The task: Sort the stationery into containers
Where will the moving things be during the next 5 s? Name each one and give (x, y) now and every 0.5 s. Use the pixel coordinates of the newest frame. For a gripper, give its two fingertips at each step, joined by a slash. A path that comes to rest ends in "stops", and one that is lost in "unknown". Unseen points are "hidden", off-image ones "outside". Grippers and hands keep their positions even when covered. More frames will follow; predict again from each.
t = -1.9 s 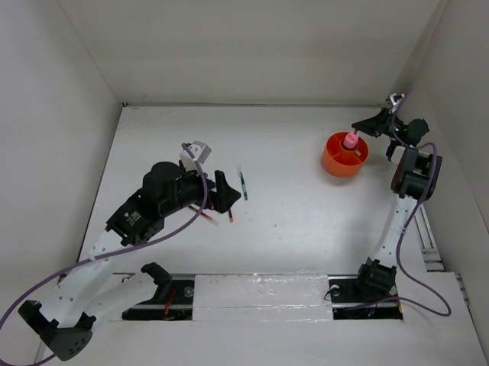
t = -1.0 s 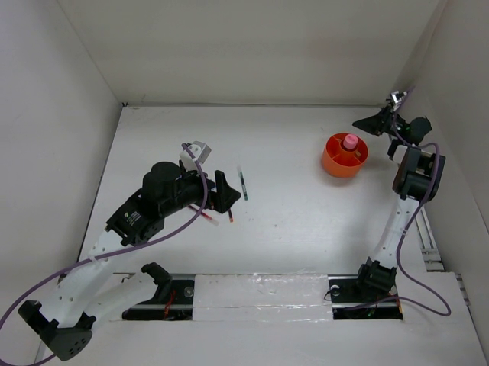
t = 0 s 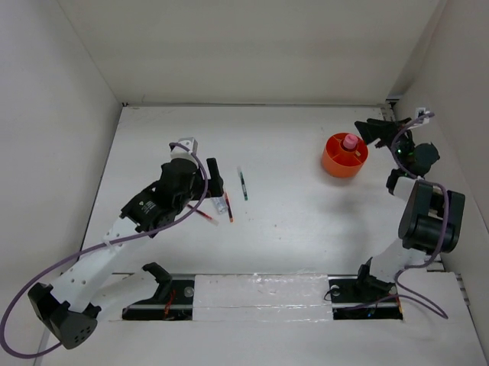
green pen: (242, 183) (242, 183) (242, 183) (242, 183) (242, 183) (242, 183) (242, 183) (242, 183) (244, 183) (250, 181) (289, 139)
robot's left gripper: (192, 182)/(222, 180) (179, 184)/(209, 177) (173, 186)/(202, 176) (165, 187)/(194, 174) (159, 185)/(186, 170) (156, 186)/(183, 170) (157, 185)/(183, 169) (157, 183)/(184, 167) (154, 183)/(180, 167) stops
robot's right gripper: (356, 121)/(368, 118) (292, 128)/(318, 125) (279, 153)/(307, 146) (278, 165)/(304, 156) (260, 179)/(285, 169) (239, 171)/(256, 165) (238, 174)/(249, 170) (241, 181)/(250, 178) (242, 178)/(248, 176) (248, 178)/(248, 178) (288, 132)/(288, 132)

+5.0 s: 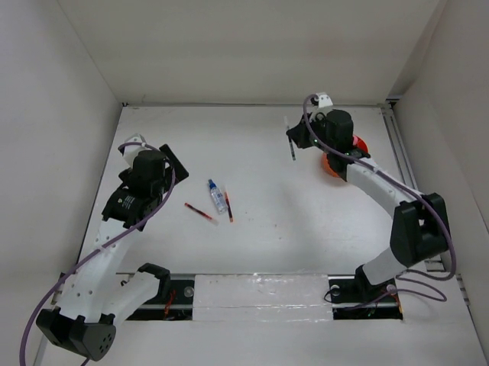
green pen: (290, 138) (325, 121) (335, 119) (332, 126) (333, 130) (333, 134) (335, 141) hidden hidden (335, 143) (335, 143)
robot's left gripper: (153, 183)/(180, 167) (157, 182)/(184, 167) (161, 181)/(188, 167) (162, 180)/(189, 167) (162, 179)/(189, 167) (162, 179)/(189, 166) (161, 179)/(189, 166) (161, 179)/(189, 166) (154, 181)/(181, 166) (149, 187)/(175, 170) (150, 187)/(177, 170)
robot's right gripper: (288, 132)/(288, 132) (325, 114)/(325, 114) (334, 113)/(334, 113) (331, 120)/(331, 120) (331, 123)/(331, 123) (330, 126)/(330, 126) (327, 128)/(329, 127) (324, 130)/(333, 126) (277, 129)/(292, 121) (225, 181)/(237, 175) (221, 186)/(231, 181)

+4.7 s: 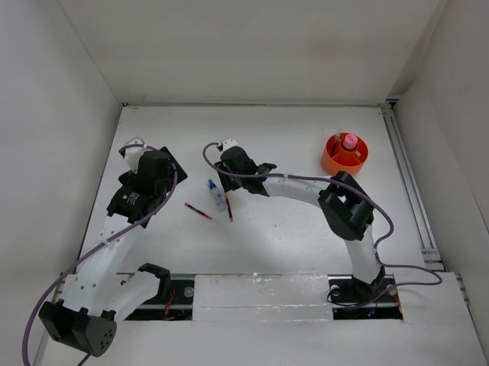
orange-tipped pen: (228, 204) (228, 204) (228, 204) (229, 204) (236, 204) (248, 204) (269, 173) (305, 128) (328, 117) (332, 127) (334, 134)
robot's right gripper: (223, 183)/(233, 179) (221, 185)/(231, 181) (223, 189)/(232, 185) (224, 190)/(233, 186) (230, 191)/(235, 189) (237, 191)/(240, 190) (249, 164)/(251, 162) (310, 103)/(312, 102) (327, 105)/(329, 104) (331, 113)/(333, 112) (332, 115)/(335, 115)

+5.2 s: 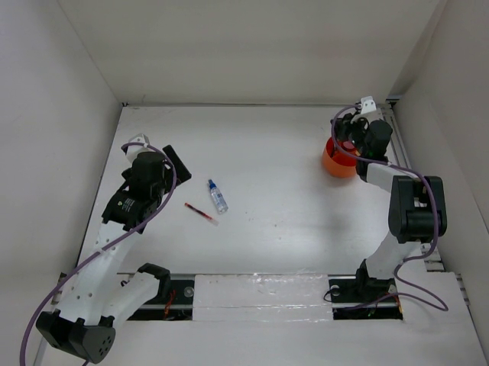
robot's left gripper: (156, 182)/(184, 167) (156, 182)/(184, 167) (156, 182)/(184, 167) (156, 182)/(184, 167) (153, 182)/(180, 167) (127, 197)/(148, 171) (128, 190)/(150, 166) (140, 185)/(165, 165) (140, 185)/(166, 165) (140, 184)/(166, 164) (169, 194)/(191, 175)
robot's right gripper: (332, 119)/(334, 119) (331, 122)/(334, 121) (332, 123)/(334, 122) (327, 124)/(336, 122) (284, 126)/(297, 119) (189, 200)/(198, 185) (202, 219)/(209, 206) (210, 227)/(217, 214) (209, 226)/(216, 214) (209, 224)/(216, 213) (236, 187)/(251, 177)

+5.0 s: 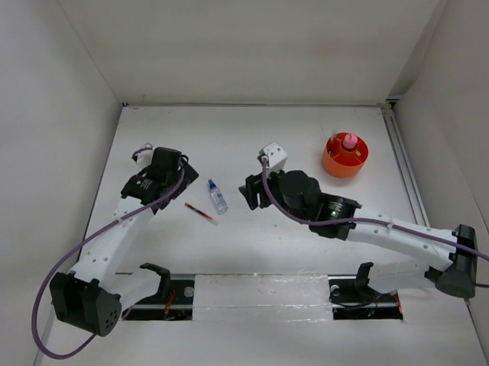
red pen: (202, 213) (202, 213) (202, 213) (202, 213) (200, 220) (209, 184) (222, 158) (228, 152) (232, 149) (237, 149) (236, 147)
robot's left gripper: (170, 195)/(192, 175) (180, 215)/(196, 195) (184, 214)/(195, 200) (189, 210)/(191, 207) (189, 212)/(190, 211) (198, 176)/(198, 175) (212, 146)/(212, 145) (219, 143)/(219, 142) (224, 142)/(224, 141) (229, 141)/(229, 140) (230, 140)/(229, 139)
robot's right gripper: (239, 187)/(254, 176) (257, 191)/(272, 182) (258, 196)/(272, 186) (263, 196)/(277, 186) (260, 198)/(274, 187) (248, 210)/(257, 194) (238, 208)/(249, 191) (232, 199)/(245, 184) (233, 186)/(246, 170) (233, 169)/(242, 158) (233, 161)/(242, 152)

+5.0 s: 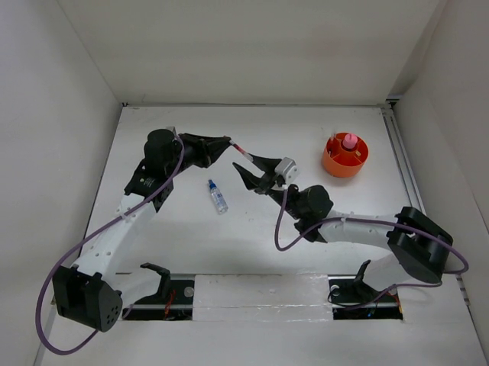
red pen: (236, 146) (238, 149) (240, 150) (240, 150) (241, 149) (246, 144) (275, 119) (324, 113) (332, 129) (337, 136) (335, 140)
robot's left gripper: (230, 140)/(229, 139) (230, 142)/(230, 141) (231, 143)/(231, 141) (231, 142)/(231, 141) (231, 142)/(231, 140) (237, 153)/(238, 128) (213, 148)/(222, 122) (182, 158)/(204, 138) (176, 169)/(202, 156) (178, 173)/(204, 162) (179, 171)/(205, 161)
robot's right gripper: (233, 161)/(242, 152) (234, 156)/(244, 147) (239, 152)/(245, 146) (238, 154)/(244, 147) (242, 151)/(245, 149) (247, 147)/(249, 144) (276, 107)/(280, 106) (323, 115)/(327, 114) (331, 125)/(334, 124) (339, 124)/(342, 124) (335, 127)/(338, 127)

